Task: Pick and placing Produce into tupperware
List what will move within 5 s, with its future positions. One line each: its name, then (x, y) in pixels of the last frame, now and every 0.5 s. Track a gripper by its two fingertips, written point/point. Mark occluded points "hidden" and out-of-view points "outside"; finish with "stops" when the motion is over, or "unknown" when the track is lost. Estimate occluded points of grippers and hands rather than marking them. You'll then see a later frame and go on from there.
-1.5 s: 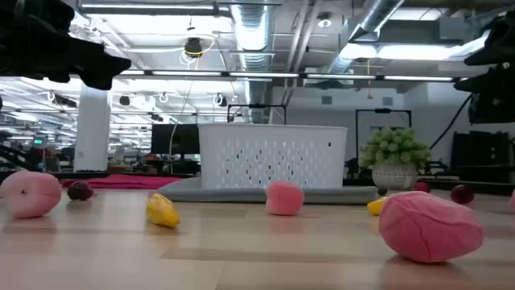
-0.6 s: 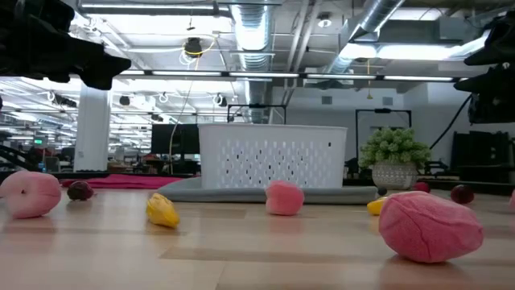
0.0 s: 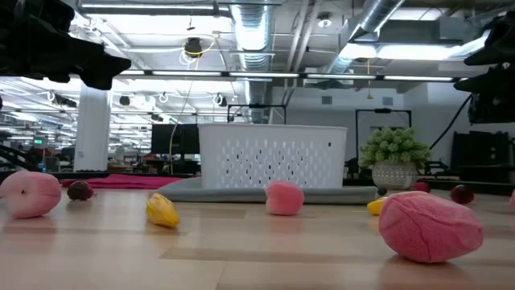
robot's left gripper: (129, 65)/(103, 53) (128, 61)/(101, 51) (131, 66)/(108, 40) (137, 63)/(122, 36) (137, 58)/(123, 30) (148, 72)/(144, 49) (190, 69)/(192, 50) (212, 52)/(211, 31) (209, 43)/(207, 21) stops
robot's right gripper: (466, 63)/(455, 87) (470, 67)/(459, 91) (453, 39)/(443, 62) outside outside/(407, 20) (394, 100)/(396, 110) (404, 113)/(405, 121) (420, 152)/(425, 152) outside outside outside

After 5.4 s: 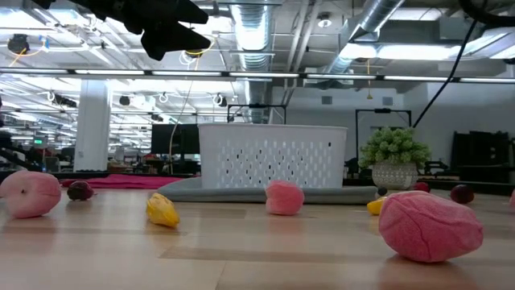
red plush fruit: hidden hidden (476, 67) (359, 72) (276, 65) (261, 109) (258, 140) (268, 160) (275, 171) stops
robot's left gripper: (210, 42)/(208, 20) (210, 42)/(208, 20) (210, 44)/(207, 22) (208, 48)/(205, 28) (207, 47)/(203, 27) (206, 45)/(201, 25) (205, 48)/(200, 28) (205, 48)/(200, 28) (204, 49)/(199, 30) (200, 58)/(196, 40) (143, 121)/(144, 101)
robot's right gripper: outside outside outside (363, 91)/(363, 91) (293, 73)/(293, 73) (279, 124)/(279, 124) (280, 147)/(280, 147) (276, 145)/(277, 146) (294, 127)/(294, 127) (332, 13)/(332, 18) outside/(384, 0)

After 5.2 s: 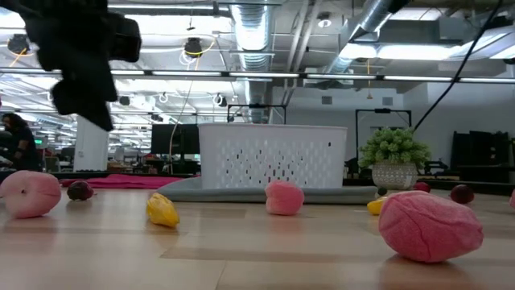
small red raspberry: hidden hidden hidden hidden hidden hidden hidden hidden (33, 168) (113, 74) (162, 2)
robot's left gripper: (110, 129)/(112, 101) (34, 125)/(37, 86) outside outside outside outside outside outside (7, 199)/(7, 199) (110, 73)/(110, 73) outside
robot's right gripper: (393, 13)/(391, 15) (395, 18)/(393, 20) (404, 9)/(401, 12) (401, 7)/(398, 10) stops

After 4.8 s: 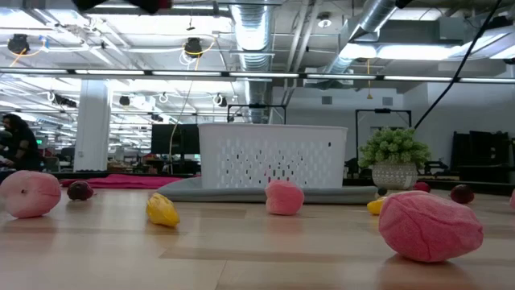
small red raspberry: (162, 2) hidden hidden (234, 53) (244, 95) hidden hidden hidden hidden hidden hidden
robot's left gripper: (158, 12)/(158, 12) outside outside (227, 60)/(227, 60) (250, 104)/(250, 104) (253, 139)/(253, 139) (242, 144)/(244, 143) (258, 116)/(265, 106) outside outside outside
robot's right gripper: (402, 5)/(399, 8) (402, 5)/(399, 8) (402, 4)/(399, 8) (401, 3)/(398, 6) (399, 3)/(396, 7) (400, 3)/(397, 6) (406, 29)/(403, 31) (402, 24)/(399, 26) outside (405, 8)/(403, 12) (392, 66)/(390, 68)

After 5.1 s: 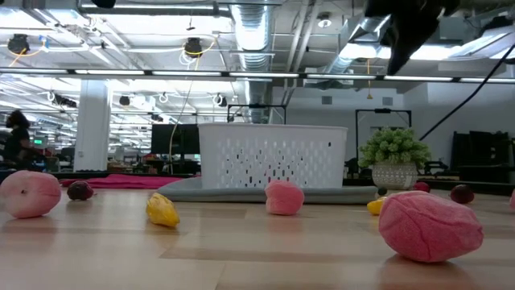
small red raspberry: (421, 188) (421, 188) (421, 188) (421, 188) (421, 188) (421, 188) (415, 176) (376, 113) (337, 50) (288, 35) (267, 111)
robot's right gripper: (391, 76)/(389, 78) (395, 124)/(393, 125) (402, 150)/(396, 151) (412, 171)/(404, 171) (412, 181)/(405, 181) (416, 198)/(409, 196) (408, 190)/(408, 190) (377, 145)/(377, 145) (327, 44)/(327, 44) (274, 7)/(274, 7) (261, 112)/(261, 112)

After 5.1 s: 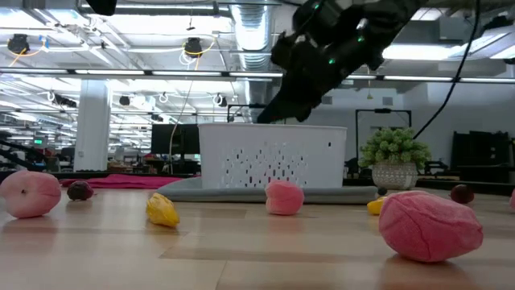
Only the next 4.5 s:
robot's left gripper: outside outside outside outside outside (91, 62)/(77, 49) (1, 124)/outside outside outside outside
robot's right gripper: (259, 124)/(259, 124) (252, 152)/(252, 153) (248, 109)/(250, 119) outside outside outside outside outside outside outside

